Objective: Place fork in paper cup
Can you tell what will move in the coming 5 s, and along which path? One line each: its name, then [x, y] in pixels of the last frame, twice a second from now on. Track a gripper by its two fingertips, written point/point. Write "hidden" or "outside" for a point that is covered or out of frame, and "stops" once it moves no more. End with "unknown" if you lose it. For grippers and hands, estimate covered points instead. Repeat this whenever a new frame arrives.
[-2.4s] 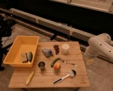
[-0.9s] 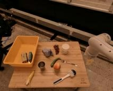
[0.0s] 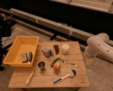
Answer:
metal fork: [69, 63] [69, 63] [69, 63] [69, 63] [69, 63] [69, 63] [69, 63] [70, 62] [71, 59] [72, 54] [71, 47]
robot's right gripper: [86, 64]/[83, 53] [79, 60]/[77, 51] [74, 61]/[72, 52] [70, 63]/[69, 54] [69, 65]/[68, 56] [68, 66]/[67, 58] [68, 65]/[67, 60] [68, 62]/[68, 61] [70, 59]/[70, 58] [71, 54]/[71, 53] [70, 47]/[70, 46]

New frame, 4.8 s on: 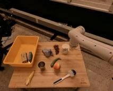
metal fork: [72, 50] [70, 44] [68, 43] [70, 43] [71, 43] [70, 43] [69, 44] [69, 44] hidden [70, 45] [69, 45]
robot's right gripper: [70, 49]/[70, 48] [70, 44]/[69, 43] [67, 43]/[66, 42] [70, 42]/[70, 42] [72, 43]/[72, 42] [71, 44]/[71, 43] [71, 44]/[71, 43] [71, 44]/[71, 43] [70, 45]/[70, 44] [69, 44]/[68, 43] [69, 47]/[66, 41]

